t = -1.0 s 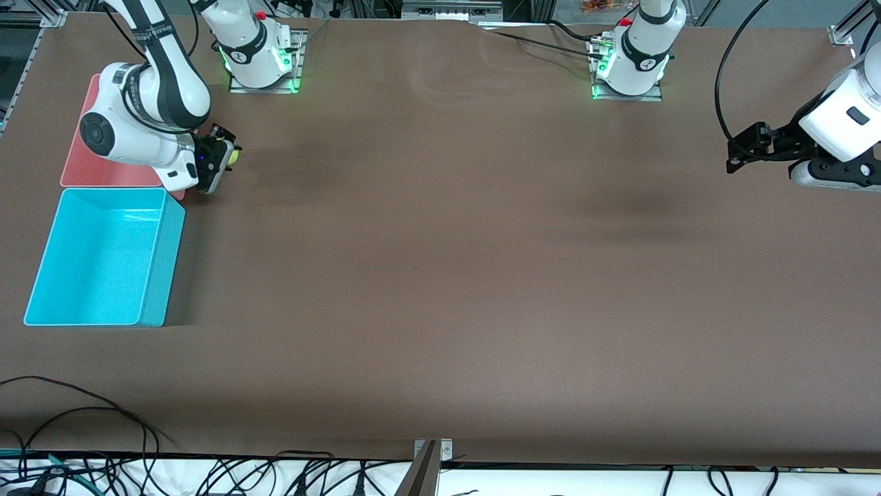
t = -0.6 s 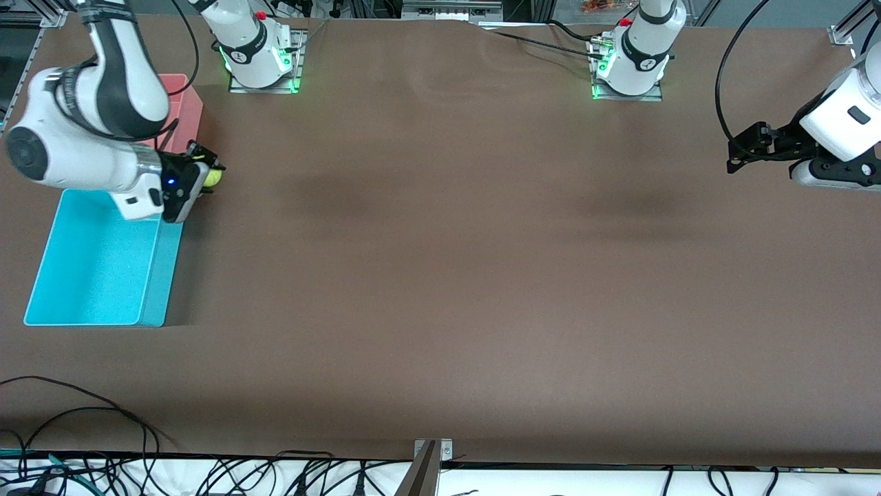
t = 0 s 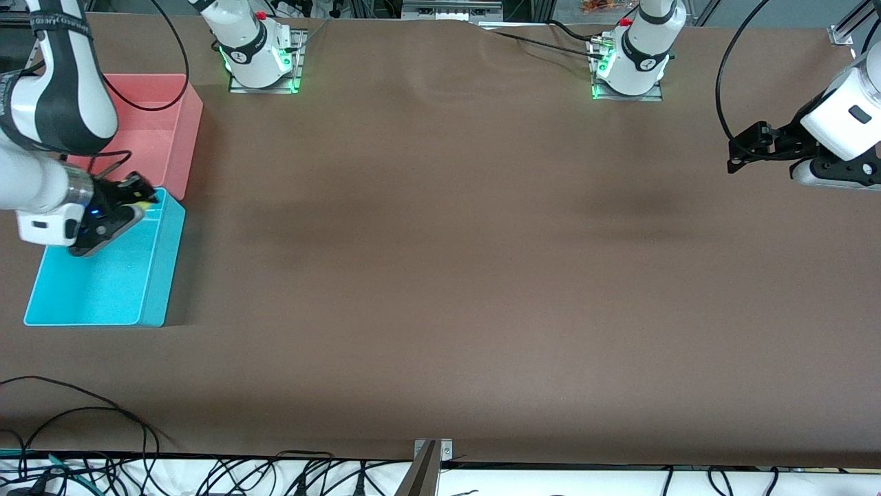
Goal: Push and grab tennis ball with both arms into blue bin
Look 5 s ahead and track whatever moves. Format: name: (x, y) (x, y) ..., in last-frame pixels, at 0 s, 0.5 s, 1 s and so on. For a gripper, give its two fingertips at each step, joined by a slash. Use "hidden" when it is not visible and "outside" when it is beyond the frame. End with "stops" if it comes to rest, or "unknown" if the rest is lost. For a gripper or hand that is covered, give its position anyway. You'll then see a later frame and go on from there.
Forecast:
yellow tennis ball: (134, 207) (71, 217) (78, 222) (86, 228) (94, 233) (95, 231) (96, 229) (99, 227) (103, 225) stops
robot's right gripper: (132, 216)/(153, 201) (72, 236)/(97, 223) (100, 249)/(121, 237) (101, 252)/(122, 241) (94, 246)/(115, 236) (97, 244)/(117, 235) (98, 243)/(117, 234) (89, 246)/(121, 231) (89, 248)/(122, 233) (81, 260)/(115, 243) (56, 280)/(96, 260)

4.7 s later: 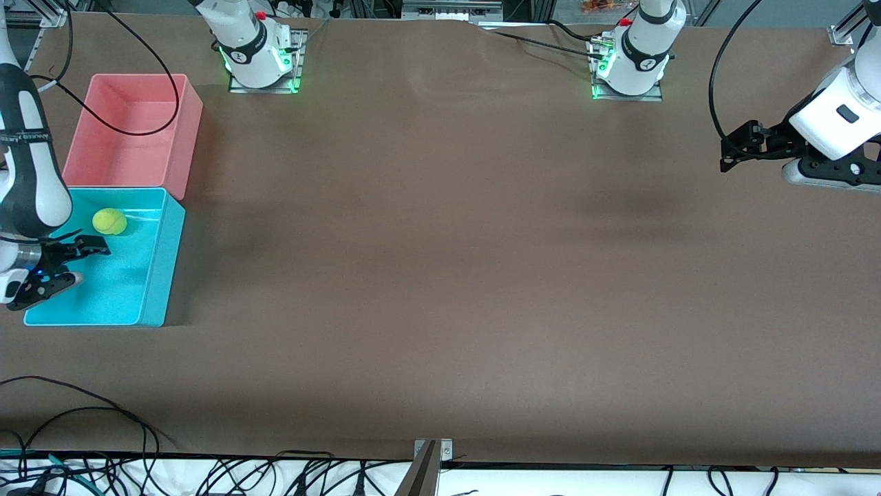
robot's right gripper: (72, 268)/(108, 251) (52, 287)/(96, 267) (45, 295)/(95, 272) (71, 275)/(128, 256) (69, 257)/(126, 244) (20, 207)/(80, 199) (19, 151)/(78, 146) (26, 152)/(83, 149) stops

